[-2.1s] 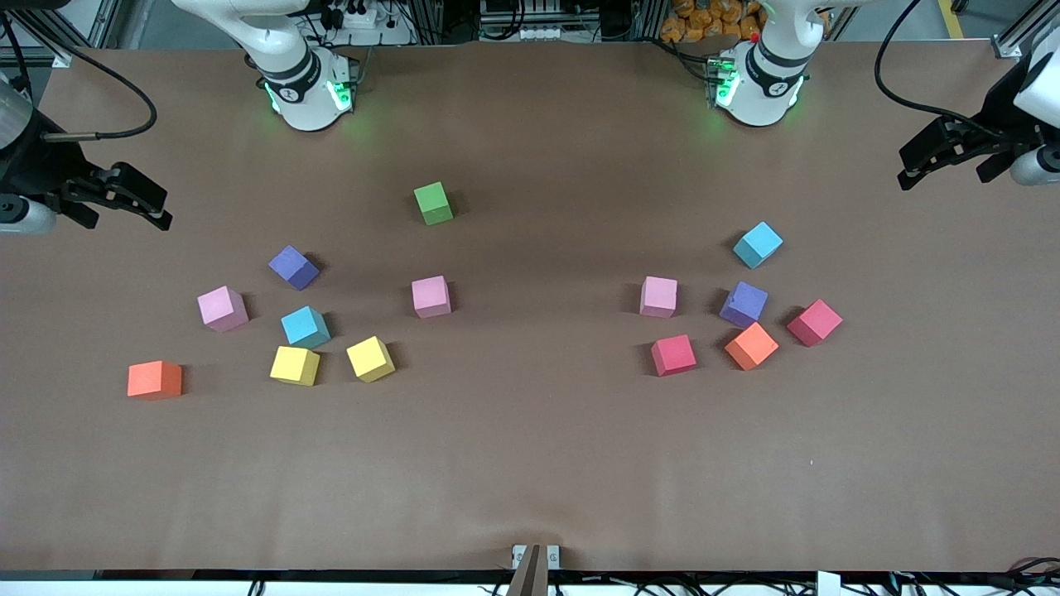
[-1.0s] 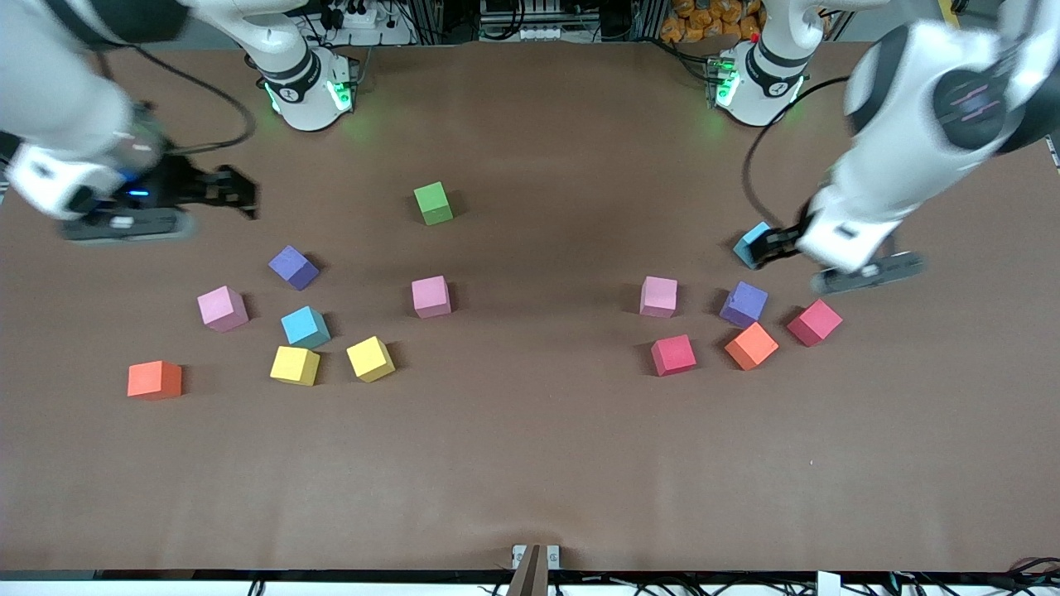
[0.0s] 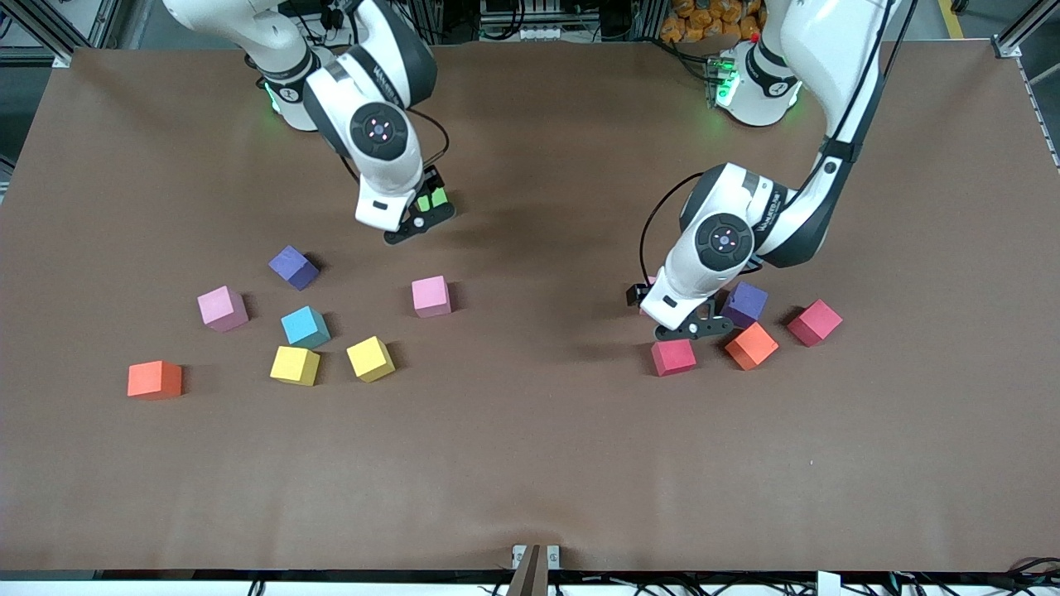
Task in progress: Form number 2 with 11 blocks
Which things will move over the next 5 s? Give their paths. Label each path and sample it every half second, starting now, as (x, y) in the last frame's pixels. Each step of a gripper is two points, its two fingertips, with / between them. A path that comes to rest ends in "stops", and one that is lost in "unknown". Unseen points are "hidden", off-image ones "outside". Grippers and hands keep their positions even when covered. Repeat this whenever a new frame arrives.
robot's left gripper: (641, 304)/(686, 298) (639, 301)/(683, 297) (639, 299)/(679, 299) (632, 292)/(659, 291) (563, 235)/(589, 231) (535, 197)/(560, 193) (520, 183)/(545, 180) (512, 180)/(536, 177) (510, 177)/(534, 175) (498, 180)/(537, 175) (503, 189)/(543, 184)
robot's right gripper: (384, 214)/(426, 194) (393, 211)/(432, 193) (413, 203)/(449, 183) (413, 209)/(449, 191) (413, 212)/(448, 194) (420, 211)/(443, 200) (426, 212)/(449, 201) (425, 210)/(449, 201) (425, 210)/(448, 199) (416, 220)/(437, 204) (414, 225)/(432, 206)

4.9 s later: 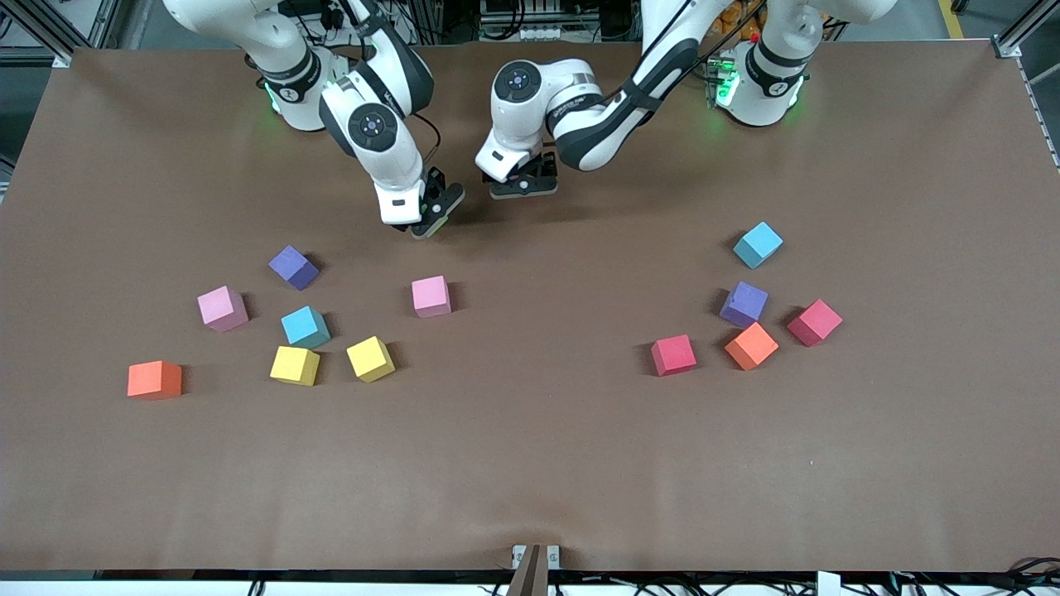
green cube: (427, 210) (448, 193) (468, 175) (477, 171) (484, 173) (490, 177) stops
robot's left gripper: (499, 187)/(539, 182) (535, 225)/(577, 214) (600, 300)/(644, 286) (650, 348)/(692, 330) (657, 361)/(697, 342) (655, 360)/(695, 341) (661, 359)/(686, 347) (655, 361)/(678, 350) (660, 355)/(685, 343) (648, 337)/(671, 323) (623, 308)/(641, 289)
robot's right gripper: (415, 224)/(433, 205) (416, 227)/(430, 205) (464, 196)/(467, 173) (474, 183)/(474, 160) (482, 187)/(482, 164) (489, 189)/(488, 166) (490, 190)/(489, 167) (493, 189)/(491, 166) (498, 192)/(496, 163) (499, 196)/(498, 160) (465, 225)/(474, 184)

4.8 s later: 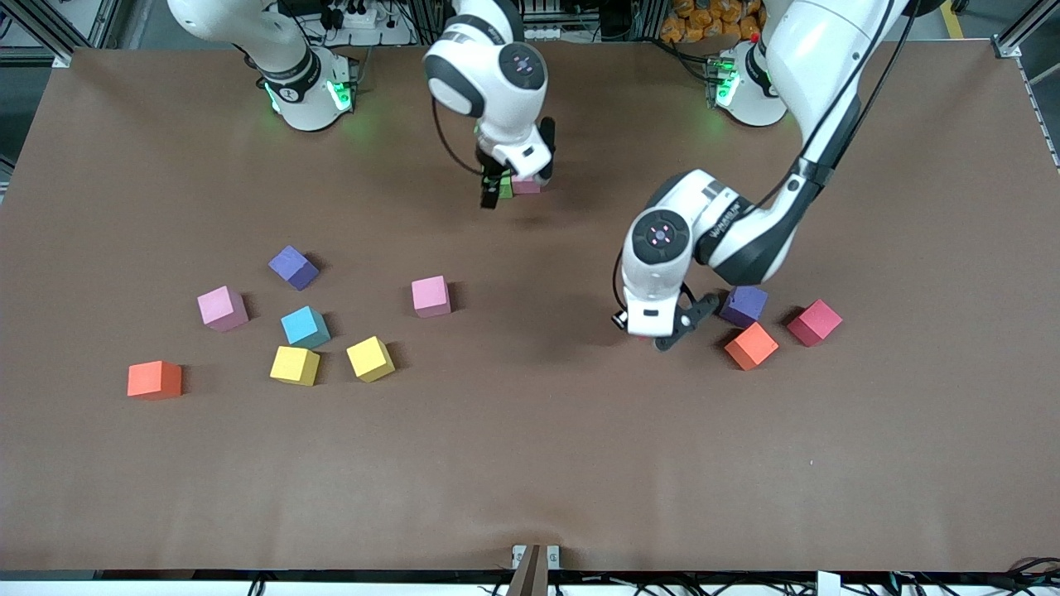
red cube: hidden (605, 262) (590, 243) (576, 212) (569, 195) (568, 190) (567, 188) (563, 183) (558, 178) stops
robot's left gripper: (633, 322)/(653, 304) (602, 278)/(615, 256) (585, 248)/(590, 223) (575, 217)/(573, 193) (566, 206)/(564, 183) (565, 201)/(562, 178) (565, 197)/(562, 175) (558, 192)/(555, 170) stops
robot's right gripper: (484, 205)/(488, 166) (408, 262)/(429, 221) (314, 315)/(353, 281) (259, 330)/(309, 314) (207, 324)/(258, 317) (237, 281)/(286, 278) (295, 295)/(342, 289) (391, 308)/(435, 298) (419, 310)/(461, 297) (413, 310)/(454, 296) (410, 312)/(451, 297)

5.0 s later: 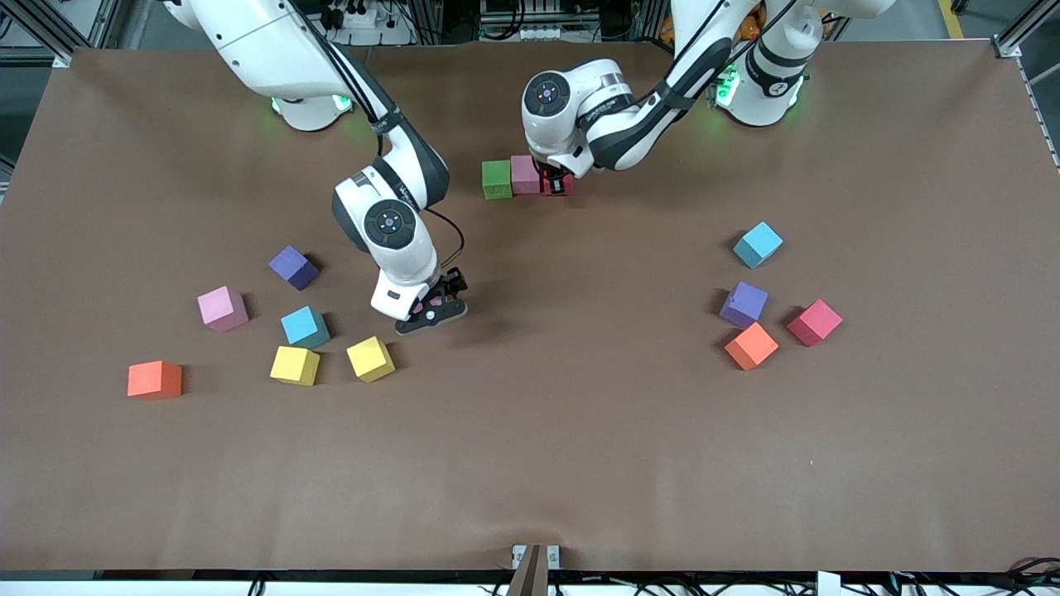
pink cube: (431, 296) (431, 296) (431, 294) (432, 291) (432, 290) (437, 288) (447, 287) (459, 285) (489, 267) (514, 246) (530, 230)
robot's left gripper: (555, 187)/(552, 165) (552, 188)/(548, 166) (552, 188)/(548, 166) (552, 188)/(548, 164) (553, 193)/(547, 156) (550, 188)/(545, 151) (547, 181)/(545, 143) (558, 189)/(555, 150) (572, 206)/(570, 165) (602, 240)/(610, 196) (641, 268)/(666, 225)
robot's right gripper: (410, 312)/(451, 297) (410, 313)/(451, 298) (413, 313)/(453, 295) (413, 306)/(452, 289) (412, 301)/(448, 285) (420, 299)/(447, 288) (435, 292)/(461, 282) (440, 292)/(466, 283) (472, 271)/(499, 264) (508, 233)/(534, 228) (530, 216)/(556, 213)

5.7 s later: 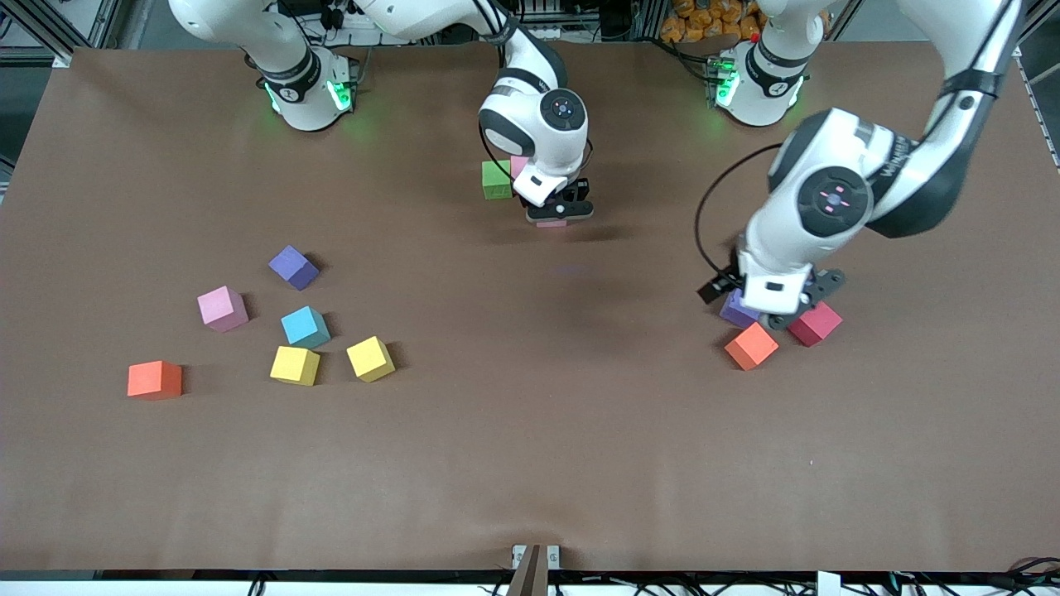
orange cube: (750, 346) (750, 346) (750, 346) (750, 346) (750, 346) (750, 346) (750, 346) (749, 344) (719, 343) (651, 326) hidden
robot's left gripper: (710, 293)/(751, 262) (747, 310)/(792, 287) (736, 324)/(784, 311) (732, 356)/(768, 330) (752, 365)/(780, 331) (746, 362)/(773, 328) (742, 363)/(769, 330) (745, 359)/(767, 343) (713, 359)/(736, 345) (635, 336)/(660, 325) (583, 296)/(610, 289)
robot's right gripper: (537, 210)/(563, 208) (542, 202)/(567, 200) (543, 200)/(568, 197) (537, 198)/(576, 194) (533, 205)/(575, 203) (471, 263)/(516, 261) (366, 321)/(412, 315) (303, 335)/(349, 327) (262, 338)/(307, 321) (282, 336)/(323, 316) (283, 338)/(322, 315)

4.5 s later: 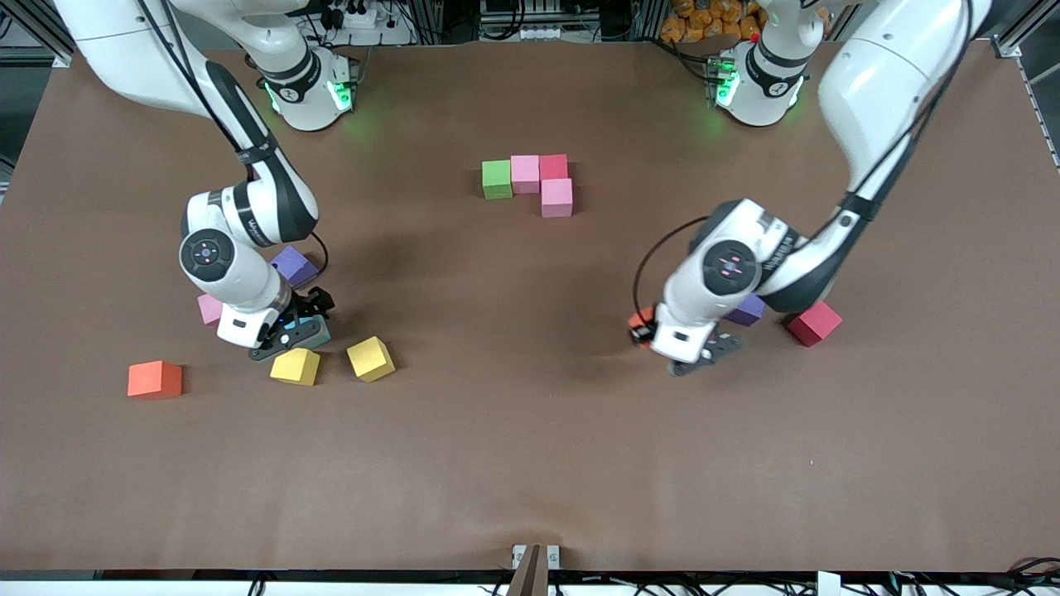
orange cube: (651, 326) hidden hidden hidden hidden hidden hidden (558, 225) (558, 225) (558, 225) hidden
light blue cube: (305, 328) (305, 328) (305, 328) (305, 328) (308, 328) (316, 329) (335, 321) (353, 306) (373, 297) (398, 292) (425, 283)
robot's left gripper: (643, 340)/(667, 328) (588, 300)/(614, 293) (537, 259)/(563, 254) (543, 251)/(568, 247) (550, 245)/(575, 241) (549, 243)/(573, 239) (547, 239)/(571, 235) (545, 236)/(570, 232) (544, 234)/(569, 231) (540, 235)/(580, 231) (548, 254)/(589, 248)
robot's right gripper: (280, 336)/(322, 316) (283, 338)/(323, 316) (284, 337)/(323, 314) (284, 337)/(323, 314) (287, 336)/(322, 316) (297, 334)/(320, 320) (318, 333)/(338, 314) (339, 311)/(348, 287) (365, 306)/(369, 282) (393, 304)/(396, 280) (416, 293)/(417, 269)

